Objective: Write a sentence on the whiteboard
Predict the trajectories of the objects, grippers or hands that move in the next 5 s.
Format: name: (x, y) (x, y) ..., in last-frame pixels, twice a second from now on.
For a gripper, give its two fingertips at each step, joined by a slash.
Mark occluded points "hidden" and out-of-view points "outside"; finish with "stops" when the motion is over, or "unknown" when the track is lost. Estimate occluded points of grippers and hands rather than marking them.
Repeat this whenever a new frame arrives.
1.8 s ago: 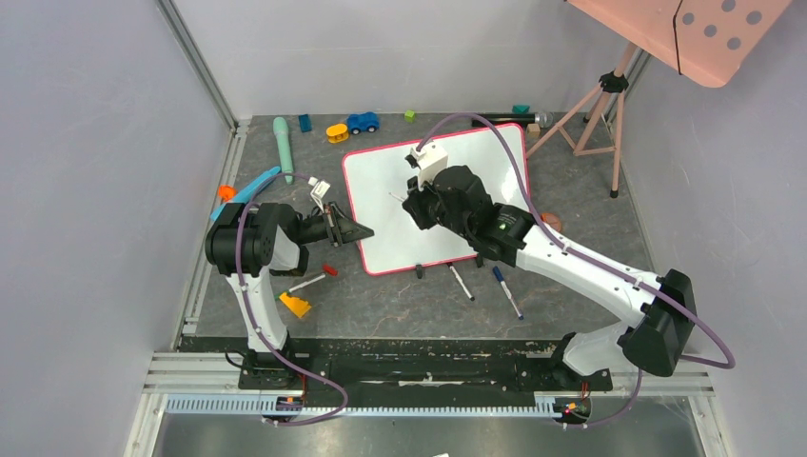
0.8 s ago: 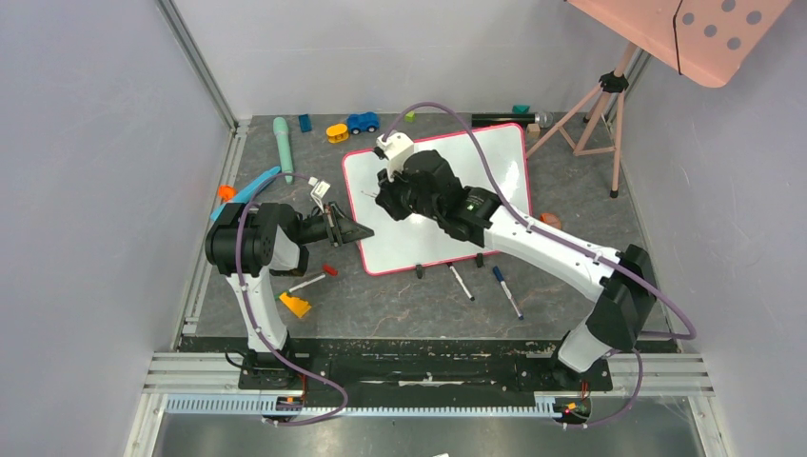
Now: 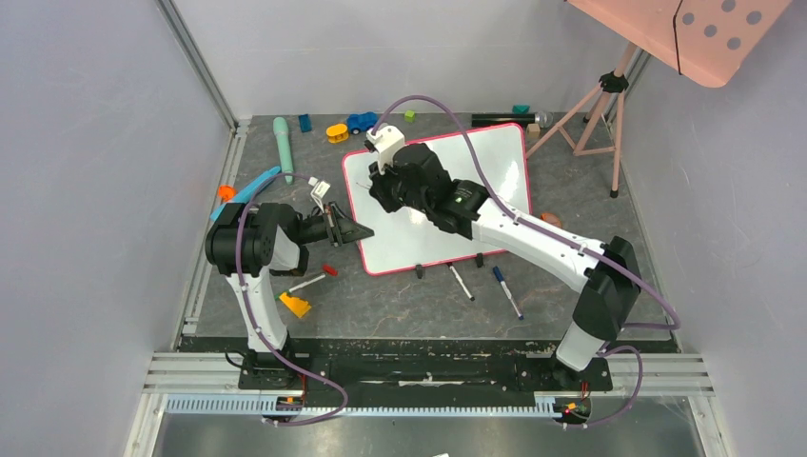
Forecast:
white marker with red tip: (371, 191) (373, 192) (375, 193) (377, 194) (377, 197) (381, 205) (378, 196) (378, 181) (377, 171) stops
robot's right gripper: (373, 189)/(374, 188) (371, 189)/(373, 187) (378, 193)/(379, 192) (379, 194)/(381, 193) (379, 196)/(381, 194) (383, 206)/(385, 205) (379, 195)/(381, 194) (381, 181)/(383, 180) (380, 172)/(382, 171) stops

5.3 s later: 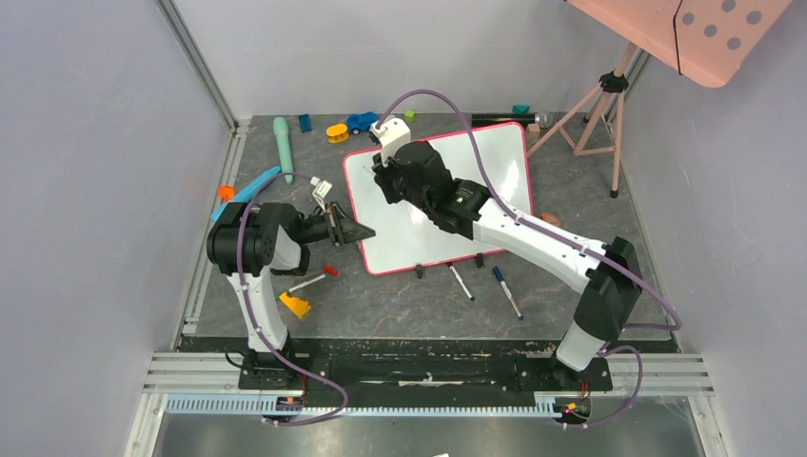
white marker with red tip: (376, 175) (377, 179) (377, 181) (377, 181) (377, 186) (378, 194) (378, 192) (378, 189) (381, 186) (385, 182) (389, 179)
robot's right gripper: (378, 176)/(380, 175) (381, 180)/(383, 179) (379, 182)/(381, 181) (379, 182)/(381, 181) (378, 184)/(380, 183) (380, 194)/(382, 193) (380, 193)/(382, 191) (380, 189)/(382, 188) (380, 188)/(382, 187) (380, 188)/(382, 187) (386, 183)/(388, 182)

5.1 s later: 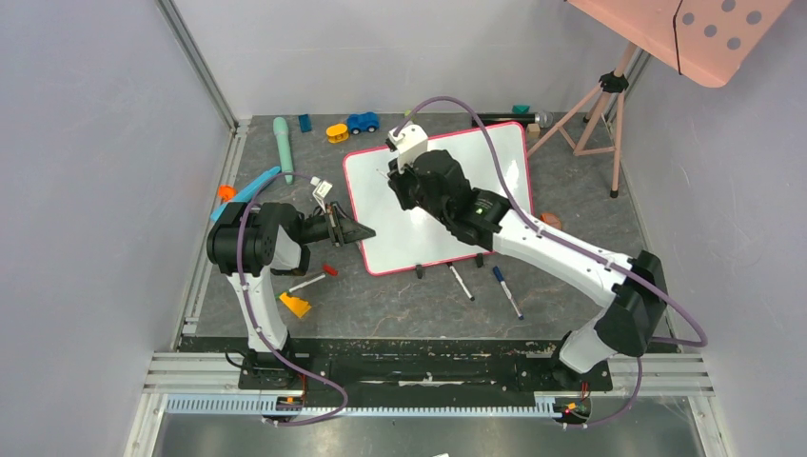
white marker with red tip: (390, 178) (402, 189) (405, 192) (405, 192) (400, 183) (396, 182) (384, 167) (377, 166) stops
robot's right gripper: (392, 180)/(394, 179) (407, 193)/(409, 192) (407, 194)/(409, 193) (407, 193)/(409, 192) (402, 184)/(404, 183) (399, 183)/(400, 182) (387, 169)/(389, 168) (377, 163)/(379, 162) stops

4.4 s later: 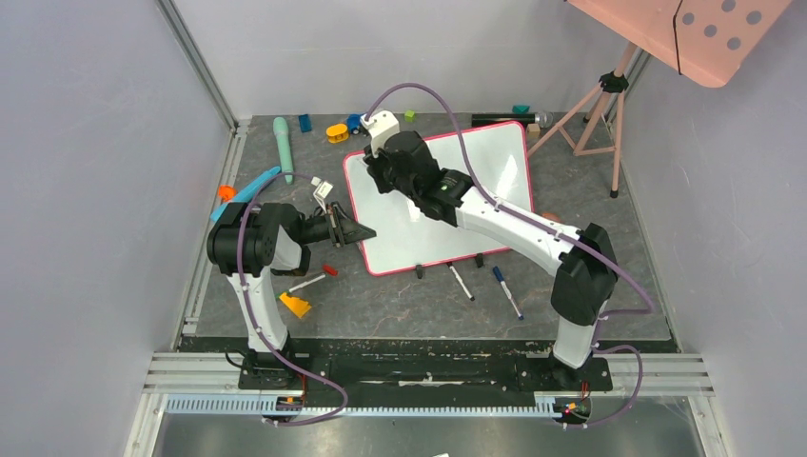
white marker with red tip: (369, 164) (372, 167) (373, 168) (374, 169) (374, 169) (371, 171) (371, 172) (371, 173) (372, 177) (374, 181) (376, 173)
robot's right gripper: (371, 168)/(372, 166) (374, 166)/(376, 165) (374, 165)/(376, 164) (377, 168)/(379, 167) (375, 169)/(377, 168) (372, 171)/(374, 170) (373, 171)/(375, 170) (373, 172)/(375, 171) (376, 178)/(377, 177) (377, 182)/(379, 181) (379, 172)/(381, 171)

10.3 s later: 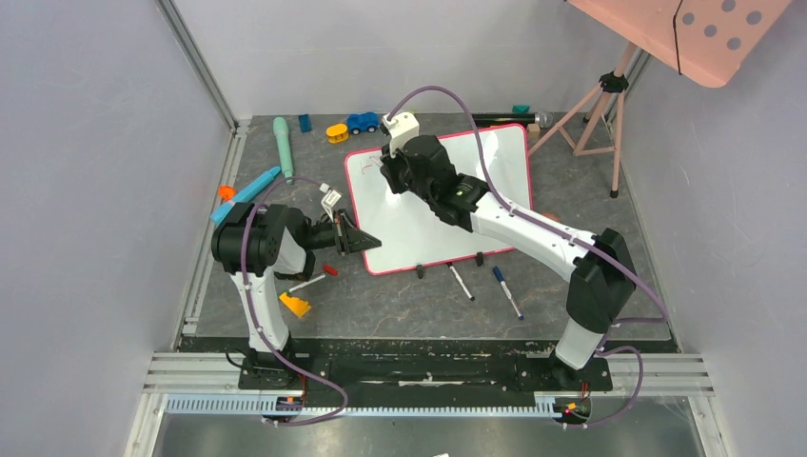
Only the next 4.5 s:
white marker with red tip: (382, 168) (382, 169) (383, 175) (386, 184) (392, 176) (396, 173) (398, 184) (395, 199) (390, 187) (390, 172)
robot's right gripper: (385, 166)/(387, 165) (386, 168)/(388, 167) (388, 176)/(389, 175) (389, 185)/(391, 184) (400, 171)/(402, 170) (397, 167)/(399, 167) (400, 188)/(402, 188) (393, 198)/(395, 197) (395, 193)/(396, 192) (392, 174)/(394, 173)

